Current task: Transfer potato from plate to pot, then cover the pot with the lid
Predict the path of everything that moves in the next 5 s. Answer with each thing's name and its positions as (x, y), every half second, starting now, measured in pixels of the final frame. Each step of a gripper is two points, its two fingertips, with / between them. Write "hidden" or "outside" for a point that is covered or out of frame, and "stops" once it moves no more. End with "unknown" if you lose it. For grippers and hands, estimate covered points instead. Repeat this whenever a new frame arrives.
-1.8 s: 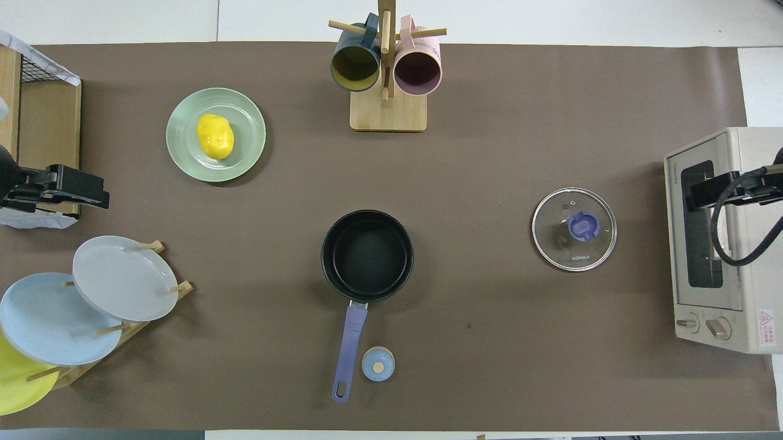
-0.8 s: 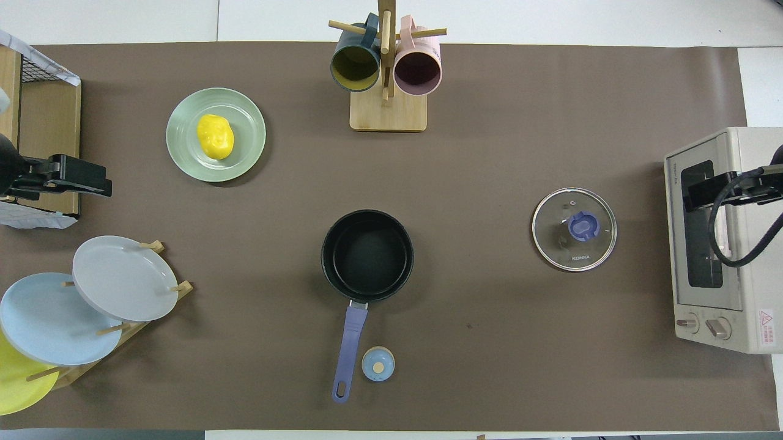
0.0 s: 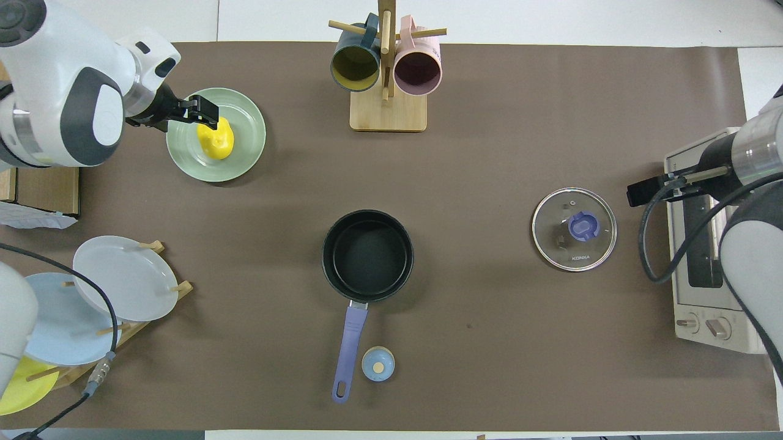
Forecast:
yellow potato: (215, 137) (215, 137) (215, 137) (215, 137) (205, 129) (243, 162) (327, 229) (363, 256) (365, 257) hidden hidden
glass lid with blue knob: (574, 230) (574, 230) (574, 230) (574, 230) (574, 230) (574, 230) (573, 230) (573, 228) (559, 220) (541, 212) (532, 206)
robot's left gripper: (210, 122)/(164, 125) (229, 120)/(187, 124) (232, 125)/(190, 130) (232, 127)/(191, 131) (222, 123)/(192, 126) (222, 124)/(183, 132) (356, 216)/(320, 223) (376, 242)/(344, 247) (376, 239)/(346, 243) (379, 252)/(349, 254) (386, 259)/(352, 261)
robot's right gripper: (695, 186)/(634, 198) (638, 188)/(587, 202) (604, 201)/(561, 215) (597, 214)/(556, 229) (596, 218)/(556, 233) (599, 219)/(560, 234) (594, 222)/(564, 233) (593, 223)/(565, 234) (586, 207)/(557, 219) (561, 201)/(530, 214) (553, 194)/(521, 207)

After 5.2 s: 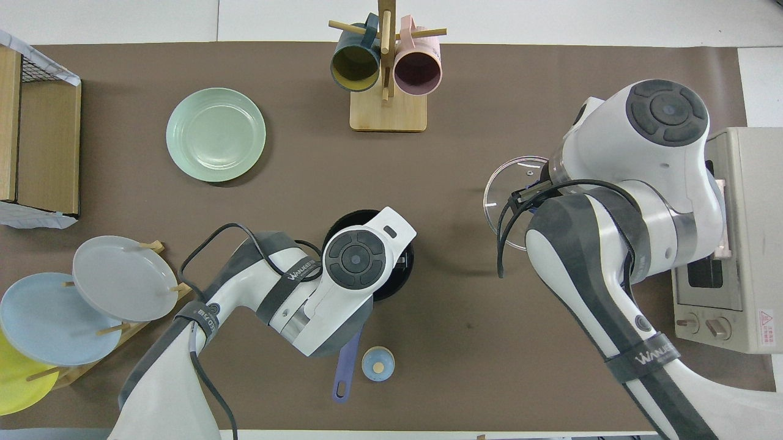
glass lid with blue knob: (531, 204) (526, 206) (462, 215) (384, 249) hidden hidden hidden hidden hidden hidden (367, 254)
robot's left gripper: (390, 258)/(346, 260) (316, 208)/(260, 210) (153, 182)/(86, 179) (109, 194)/(37, 191) (119, 198)/(49, 197) (104, 186)/(34, 189) (99, 192)/(28, 195) (97, 204)/(26, 207) (97, 209)/(26, 210) stops
robot's right gripper: (553, 193)/(520, 206) (550, 194)/(517, 206) (483, 208)/(447, 213) (405, 244)/(368, 245) (379, 247)/(344, 248) (382, 249)/(348, 250) (383, 253)/(349, 254) (383, 254)/(349, 254) (382, 253)/(348, 254) (382, 253)/(348, 254) (397, 241)/(347, 240)

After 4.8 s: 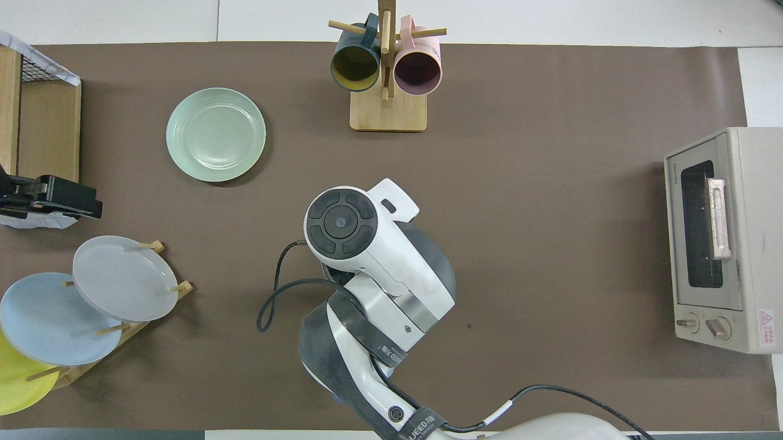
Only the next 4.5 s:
robot's left gripper: (93, 208)/(22, 209) (90, 208)/(19, 210) (85, 208)/(14, 210) (84, 208)/(13, 210) (78, 209)/(6, 212) stops
robot's right gripper: (388, 249)/(346, 249) (417, 222)/(365, 218) (528, 181)/(468, 183) (670, 188)/(600, 192) (703, 211)/(633, 216) (730, 210)/(659, 213) (733, 210)/(663, 212) (756, 209)/(686, 209) (753, 209)/(682, 210) (752, 201)/(681, 203)

